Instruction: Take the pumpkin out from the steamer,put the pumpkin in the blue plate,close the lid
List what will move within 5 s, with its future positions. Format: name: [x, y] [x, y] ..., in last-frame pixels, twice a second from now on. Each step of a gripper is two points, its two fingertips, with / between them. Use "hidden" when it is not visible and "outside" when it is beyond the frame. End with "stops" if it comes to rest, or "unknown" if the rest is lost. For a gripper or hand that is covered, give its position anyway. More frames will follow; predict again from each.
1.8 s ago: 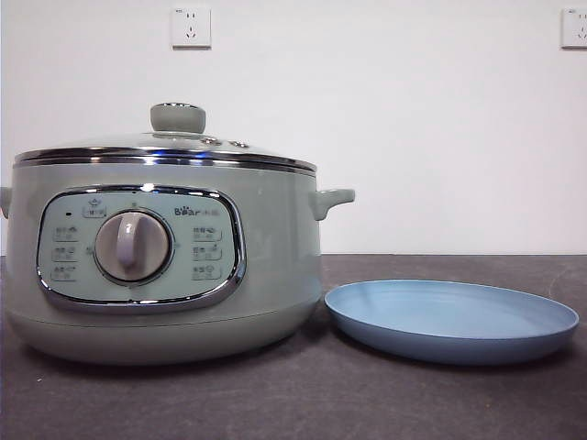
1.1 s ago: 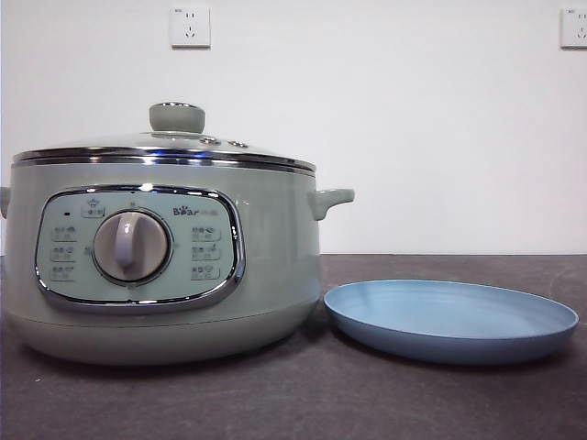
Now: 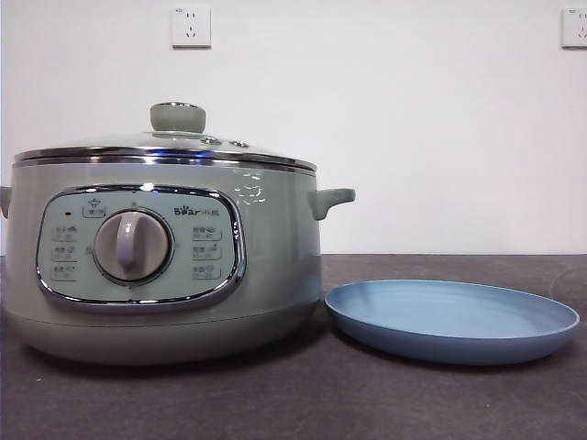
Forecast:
left gripper: outside outside [112, 56]/[164, 23] [149, 111]/[213, 86] [160, 132]/[211, 128] [158, 129]/[208, 127] outside outside outside outside outside
right gripper: outside outside [516, 0]/[566, 36] [519, 0]/[570, 40] [519, 0]/[570, 40] [518, 0]/[569, 41] [461, 2]/[519, 56] [379, 3]/[444, 70] [220, 50]/[292, 103] [132, 197]/[211, 199] [193, 142]/[266, 147]

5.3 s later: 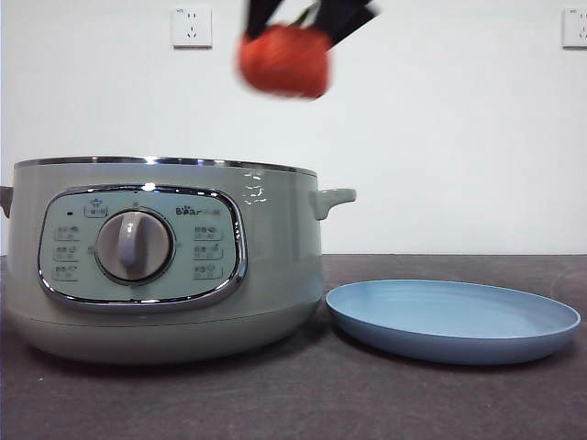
glass lid with knob: hidden hidden hidden hidden hidden [62, 2] [146, 62] [163, 117] [168, 130] [171, 142] [167, 145]
orange pumpkin: [284, 59] [472, 68] [465, 205] [455, 296] stops
left gripper: outside outside outside outside outside outside [147, 38]/[199, 38] [166, 91]/[215, 93] [169, 105]/[218, 109] [167, 123]/[216, 126] [162, 129]/[211, 130]
right gripper: [248, 38]/[321, 49] [427, 54]/[511, 51] [420, 192]/[497, 190] [406, 287]/[483, 277] [417, 196]/[502, 196] [444, 33]/[535, 50] [448, 25]/[539, 43] stops

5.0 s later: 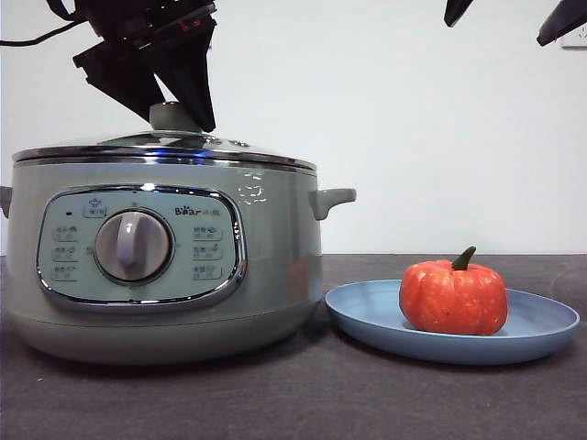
left gripper: [161, 129]/[211, 130] [151, 132]/[220, 124] [103, 9]/[150, 0] [9, 27]/[50, 0] outside outside outside outside outside outside outside
right gripper: [449, 25]/[539, 43] [447, 23]/[537, 41] [447, 0]/[527, 0] [504, 0]/[562, 12] [537, 0]/[574, 50] [550, 0]/[580, 60] [550, 0]/[580, 60] [550, 0]/[580, 60] [550, 0]/[580, 60] [550, 0]/[580, 60] outside

